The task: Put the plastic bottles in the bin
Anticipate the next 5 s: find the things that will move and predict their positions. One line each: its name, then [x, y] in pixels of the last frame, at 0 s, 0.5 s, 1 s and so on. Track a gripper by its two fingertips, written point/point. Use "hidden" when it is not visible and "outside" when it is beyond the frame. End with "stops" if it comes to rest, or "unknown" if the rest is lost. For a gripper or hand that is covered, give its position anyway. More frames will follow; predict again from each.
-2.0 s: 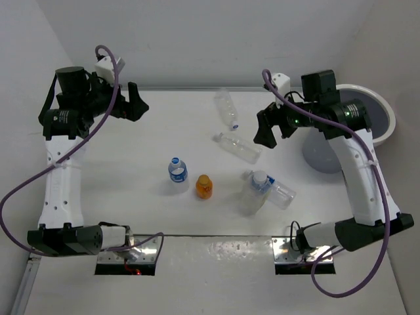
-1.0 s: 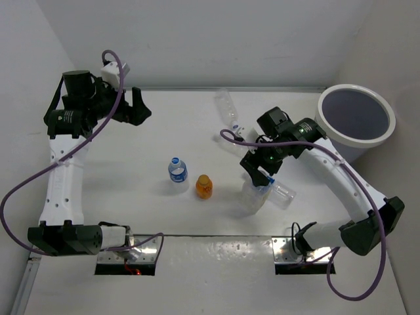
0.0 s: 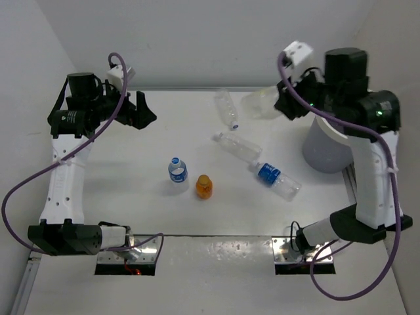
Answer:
large clear square bottle: [266, 103] [370, 75] [360, 108] hidden hidden hidden hidden hidden hidden hidden hidden
blue-label bottle with blue cap: [178, 175] [178, 175] [178, 175] [178, 175] [178, 175] [178, 173] [190, 159] [209, 141] [219, 150] [231, 138] [327, 92]
blue-label bottle with white cap: [276, 179] [277, 176] [276, 179] [272, 187] [268, 194] [269, 192] [272, 188] [274, 185] [272, 187] [270, 191] [270, 192]
robot's left gripper: [136, 107]/[155, 116] [140, 107]/[158, 117] [145, 119]/[163, 131] [159, 142]/[170, 161] [172, 146]/[178, 165] [176, 153]/[180, 166] [177, 143]/[180, 150] [193, 118]/[195, 124] [205, 124]/[205, 130] [203, 113]/[204, 129] [186, 121]/[194, 137]
robot's right gripper: [276, 103]/[285, 96] [372, 74]/[388, 71] [361, 100]/[373, 99] [343, 102]/[372, 99] [329, 98]/[358, 92] [316, 101]/[341, 95] [287, 112]/[306, 104] [222, 143]/[229, 121] [207, 152]/[215, 128] [210, 142]/[216, 129] [321, 75]/[338, 73]

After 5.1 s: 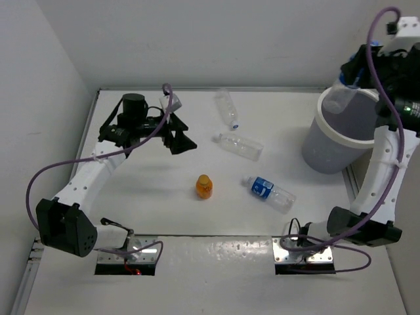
blue-label bottle with blue cap: [349, 82] [367, 105] [360, 112] [354, 115] [348, 118] [348, 118] [348, 118] [348, 118] [347, 119] [343, 120] [339, 120]
small orange bottle: [204, 187] [204, 187] [205, 179] [206, 170] [209, 160] [228, 142] [258, 123] [319, 92] [346, 99] hidden hidden
blue-label bottle with white cap: [270, 192] [271, 190] [271, 189] [271, 189] [271, 189] [271, 190] [271, 190] [271, 190] [271, 190] [274, 191] [273, 181]
robot's left gripper: [188, 128]/[196, 145] [189, 148]/[196, 168] [205, 164]/[206, 185] [206, 172]/[206, 187] [205, 142]/[208, 151] [222, 129]/[222, 137] [224, 122]/[225, 137] [220, 111]/[227, 127] [247, 136]/[250, 157] [268, 168]/[264, 188] [268, 184]/[264, 197]
robot's right gripper: [347, 65]/[366, 65] [370, 85]/[389, 90] [358, 95]/[385, 100] [344, 92]/[371, 94] [273, 136]/[288, 123] [230, 156]/[238, 134] [230, 146]/[236, 133] [330, 74]/[347, 72] [337, 93]/[361, 97] [340, 92]/[367, 94] [326, 107]/[349, 108]

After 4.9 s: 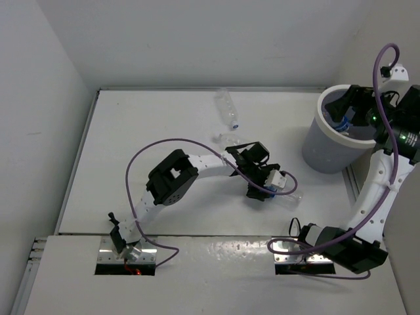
blue-label bottle with white cap: [277, 193] [264, 151] [252, 113] [251, 111] [257, 114] [276, 106] [347, 73] [355, 108] [357, 130] [361, 134] hidden
clear bottle with white cap: [239, 146] [239, 146] [239, 146] [239, 146] [239, 146] [239, 146] [239, 146] [239, 146] [239, 147] [240, 144] [237, 126]
robot's left gripper: [270, 182]/[264, 199] [239, 150]/[243, 162] [242, 123]/[247, 132] [243, 122]/[248, 130] [248, 126]/[252, 135] [243, 118]/[250, 130] [224, 116]/[236, 128] [219, 114]/[232, 127] [224, 116]/[232, 134] [237, 140]/[235, 159] [224, 155]/[226, 166]
robot's right gripper: [328, 105]/[353, 106] [315, 110]/[333, 110] [269, 107]/[280, 104] [259, 99]/[274, 101] [259, 93]/[267, 96] [284, 87]/[292, 91] [363, 44]/[387, 43] [357, 98]/[378, 96] [352, 92]/[383, 90] [331, 86]/[360, 84] [308, 112]/[329, 111]

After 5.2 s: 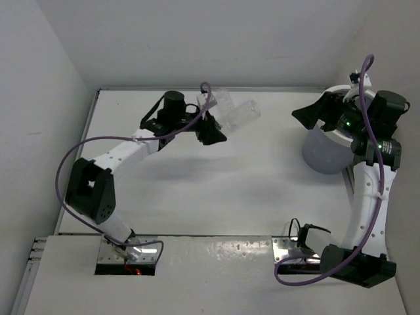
clear bottle with white cap: [236, 118] [245, 116] [249, 119] [251, 121] [312, 85] [348, 87] [343, 118] stops
robot's left gripper: [222, 129]/[227, 139] [236, 131]/[238, 139] [240, 135]/[242, 143] [243, 134]/[245, 142] [228, 119]/[235, 131] [215, 113]/[223, 123] [208, 106]/[222, 114] [222, 98]/[241, 102] [216, 114]/[232, 117] [198, 120]/[209, 122] [206, 115]/[215, 123]
robot's right gripper: [294, 111]/[311, 110] [266, 101]/[276, 101] [261, 103]/[269, 102] [259, 109]/[265, 108] [301, 64]/[315, 61] [348, 82]/[367, 80] [340, 102]/[363, 102] [327, 93]/[354, 97] [317, 97]/[343, 101] [308, 99]/[332, 101] [276, 94]/[284, 100]

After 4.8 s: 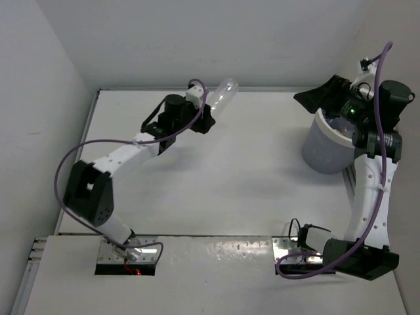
clear bottle with blue-and-white cap: [220, 100] [233, 111] [240, 118] [241, 121] [243, 119] [243, 119] [262, 107] [333, 79] [354, 107] [346, 112] [345, 112]
robot's left gripper: [203, 115]/[213, 120] [216, 124]/[224, 134] [222, 131]/[228, 141] [222, 133]/[228, 143] [223, 131]/[228, 141] [222, 130]/[228, 141] [212, 119]/[227, 137] [193, 121]/[210, 136] [196, 128]/[212, 142] [196, 129]/[213, 143] [179, 120]/[199, 129]
robot's right gripper: [296, 95]/[311, 98] [262, 93]/[268, 98] [256, 100]/[264, 103] [256, 105]/[265, 107] [262, 99]/[266, 106] [259, 103]/[260, 106] [278, 90]/[282, 92] [352, 67]/[375, 64] [370, 99]/[393, 97] [358, 105]/[380, 103] [346, 66]/[382, 63]

